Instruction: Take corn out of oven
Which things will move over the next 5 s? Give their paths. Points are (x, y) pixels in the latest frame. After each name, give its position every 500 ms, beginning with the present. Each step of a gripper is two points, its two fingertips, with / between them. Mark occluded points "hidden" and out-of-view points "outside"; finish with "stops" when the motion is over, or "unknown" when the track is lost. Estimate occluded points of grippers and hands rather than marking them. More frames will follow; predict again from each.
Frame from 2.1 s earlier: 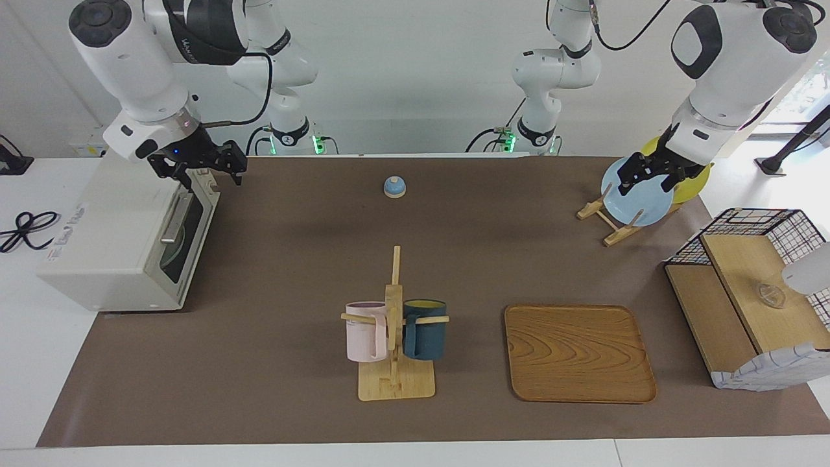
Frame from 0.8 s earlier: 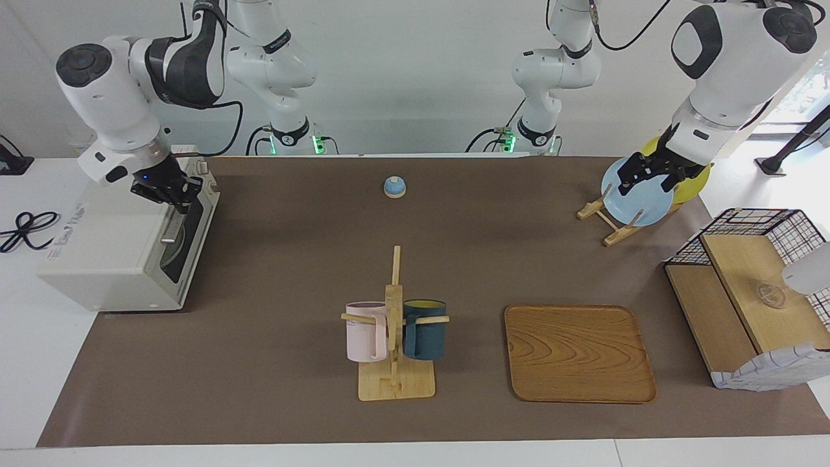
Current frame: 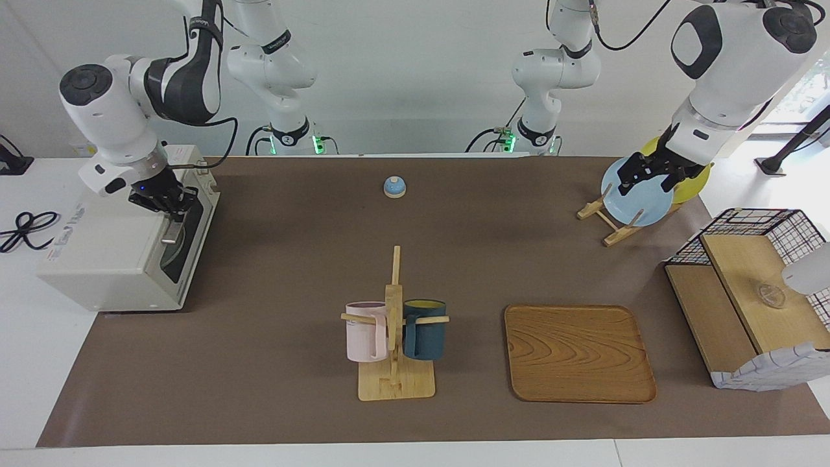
oven door with glass window: (188, 241) (202, 246) (216, 250) (227, 254) stops
pale green plate: hidden hidden hidden (184, 246) (184, 246) (184, 246) (186, 247) (202, 248) (256, 246) (379, 243) (409, 262)
yellow corn cob: hidden hidden hidden (179, 244) (179, 244) (179, 244) (181, 245) (195, 246) (245, 244) (373, 240) (405, 258)
robot's right gripper: (179, 219)/(179, 219) (213, 228)/(213, 228) (252, 253)/(252, 253) (263, 265)/(264, 265) (270, 266)/(270, 266) (228, 242)/(243, 242) (213, 246)/(231, 246) (223, 243)/(227, 243) (292, 232)/(293, 232) (420, 239)/(421, 239) (441, 258)/(446, 258)

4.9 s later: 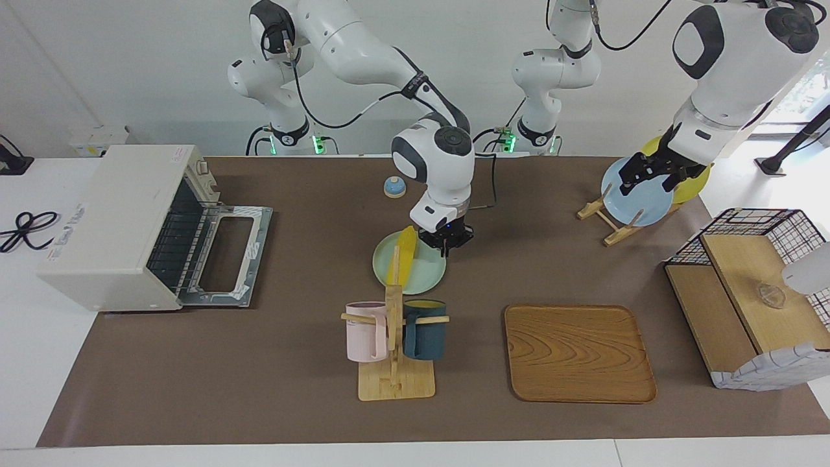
oven door with glass window: (228, 256) (228, 256) (228, 256) (228, 255) (217, 246) (185, 241) stops
yellow corn cob: (403, 257) (410, 261) (410, 261) (410, 261) (410, 261) (410, 261) (409, 263) (473, 272) (582, 316) (598, 357) (594, 359)
robot's left gripper: (627, 192)/(667, 188) (627, 192)/(667, 188) (549, 206)/(590, 204) (432, 230)/(469, 233) (396, 246)/(430, 252) (390, 251)/(423, 257) (396, 254)/(415, 256) (457, 260)/(478, 259) (565, 297)/(586, 294) (579, 344)/(599, 342) (574, 344)/(604, 342)
robot's right gripper: (443, 256)/(446, 256) (404, 265)/(417, 264) (313, 272)/(313, 272) (267, 270)/(267, 270) (248, 252)/(248, 252) (183, 220)/(184, 220) (202, 204)/(210, 204) (214, 206)/(257, 203) (222, 204)/(268, 199) (198, 191)/(245, 189) (193, 191)/(239, 189)

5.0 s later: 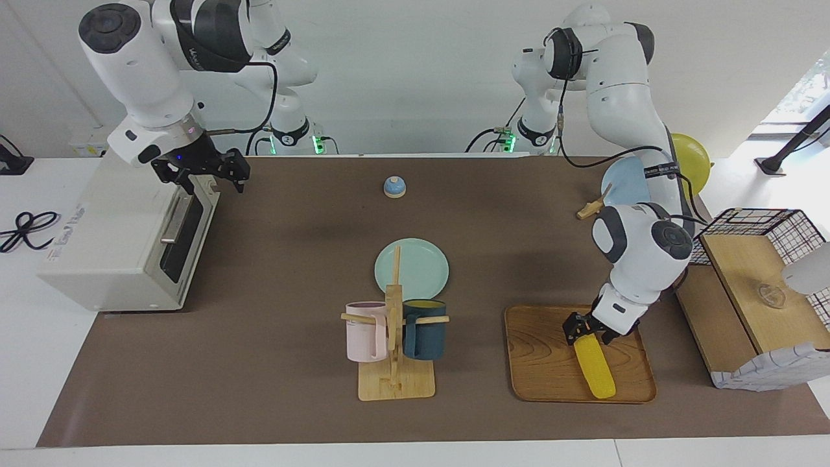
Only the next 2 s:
robot's left gripper: (574, 343)/(606, 341) (611, 298)/(648, 295) (643, 199)/(683, 194) (637, 168)/(677, 164) (629, 187)/(669, 183)

